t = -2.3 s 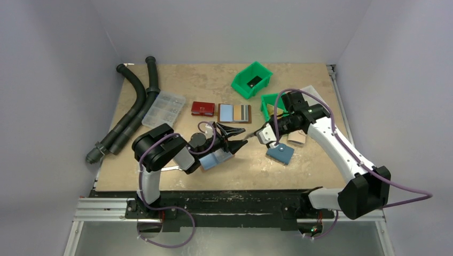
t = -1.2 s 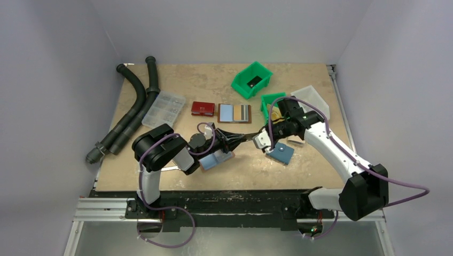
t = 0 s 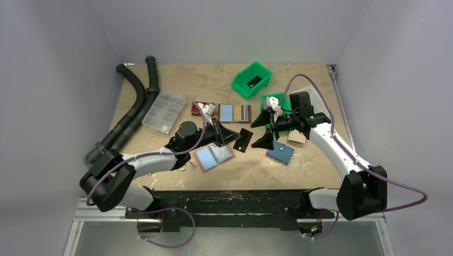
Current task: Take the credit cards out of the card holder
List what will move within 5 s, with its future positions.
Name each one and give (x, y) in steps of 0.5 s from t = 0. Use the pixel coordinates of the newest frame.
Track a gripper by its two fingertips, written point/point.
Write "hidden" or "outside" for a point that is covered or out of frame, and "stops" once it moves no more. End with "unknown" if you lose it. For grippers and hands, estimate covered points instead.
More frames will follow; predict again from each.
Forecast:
black credit card: (243, 140) (241, 143) (239, 147) (237, 149) (237, 149) (242, 136) (245, 117) (247, 97) (250, 78) (248, 80) (251, 82)
left gripper: (241, 134)/(239, 137) (239, 138)/(237, 141) (237, 142)/(235, 145) (236, 145)/(234, 148) (236, 145)/(234, 148) (232, 133)/(222, 142) (219, 128)/(212, 142) (206, 122)/(201, 142) (193, 117)/(192, 142) stops
right gripper: (251, 126)/(251, 146) (248, 131)/(249, 148) (245, 135)/(246, 150) (242, 139)/(244, 152) (241, 143)/(241, 148) (247, 132)/(248, 135) (248, 113)/(250, 116) (249, 93)/(251, 96) (251, 75)/(253, 78) (248, 77)/(251, 79) (250, 69)/(256, 76)

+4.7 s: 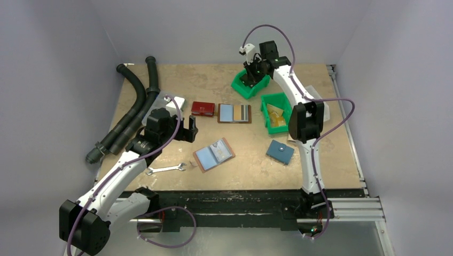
brown card holder with blue sleeves: (214, 155) (214, 155) (214, 155) (214, 155) (214, 155) (214, 155) (214, 155) (214, 155) (216, 155) (219, 153) (223, 152)
left gripper: (193, 117)/(192, 141) (193, 117)/(192, 141) (191, 115)/(190, 140) (188, 113)/(190, 139) (188, 115)/(199, 138) (190, 119)/(212, 136) (207, 124)/(222, 145) (208, 128)/(222, 148) (211, 136)/(220, 150) (216, 141)/(221, 149) (221, 144)/(223, 149)
right gripper: (247, 78)/(250, 80) (251, 64)/(260, 74) (253, 68)/(261, 78) (259, 79)/(267, 93) (270, 91)/(271, 105) (281, 100)/(272, 115) (268, 109)/(261, 121) (238, 137)/(234, 144) (231, 142)/(229, 146) stops

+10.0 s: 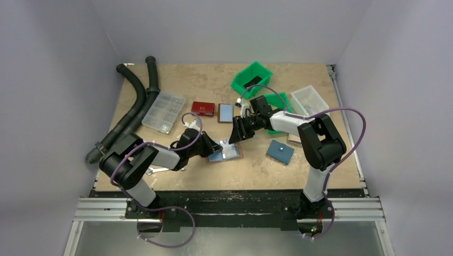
silver credit card: (229, 150) (228, 150) (227, 150) (226, 150) (226, 150) (226, 149) (225, 149) (222, 149) (219, 150) (212, 152) (212, 151)
left gripper: (222, 146)/(222, 149) (221, 146)/(221, 149) (220, 146)/(221, 149) (221, 146)/(222, 149) (223, 146)/(224, 149) (223, 146)/(224, 149) (221, 148)/(222, 151) (220, 149)/(221, 151) (215, 151)/(216, 154) (209, 153)/(209, 156) (209, 151)/(209, 153)
right gripper: (229, 142)/(231, 144) (229, 142)/(231, 144) (229, 142)/(231, 144) (229, 142)/(231, 144) (230, 142)/(232, 143) (231, 141)/(233, 143) (230, 140)/(232, 141) (229, 139)/(231, 141) (229, 139)/(231, 141) (227, 141)/(230, 142) (233, 146)/(249, 144)

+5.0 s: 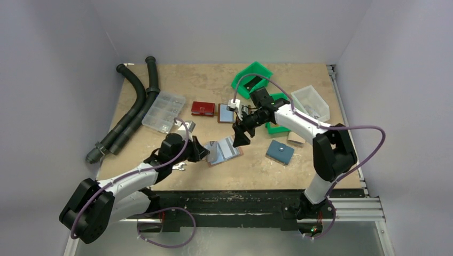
silver credit card: (212, 151) (221, 150) (231, 155) (241, 148) (252, 135) (310, 109) stops
left gripper: (209, 151)/(209, 153) (217, 149)/(217, 152) (227, 155)/(227, 158) (222, 142)/(227, 150) (206, 119)/(221, 135) (194, 115)/(200, 138) (190, 115)/(193, 141) (189, 115)/(192, 141) (189, 115)/(192, 141) (188, 114)/(192, 140) (187, 113)/(200, 133)
right gripper: (234, 146)/(249, 144) (236, 141)/(242, 156) (237, 142)/(241, 155) (243, 138)/(245, 146) (253, 130)/(256, 133) (307, 99)/(315, 108) (314, 98)/(320, 105) (314, 96)/(320, 104) (318, 92)/(323, 100) (302, 99)/(312, 112) (297, 104)/(309, 119)

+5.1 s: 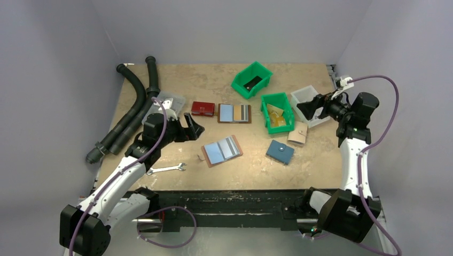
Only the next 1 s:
left gripper: (187, 113)/(204, 131) (183, 109)/(203, 125) (180, 106)/(203, 122)

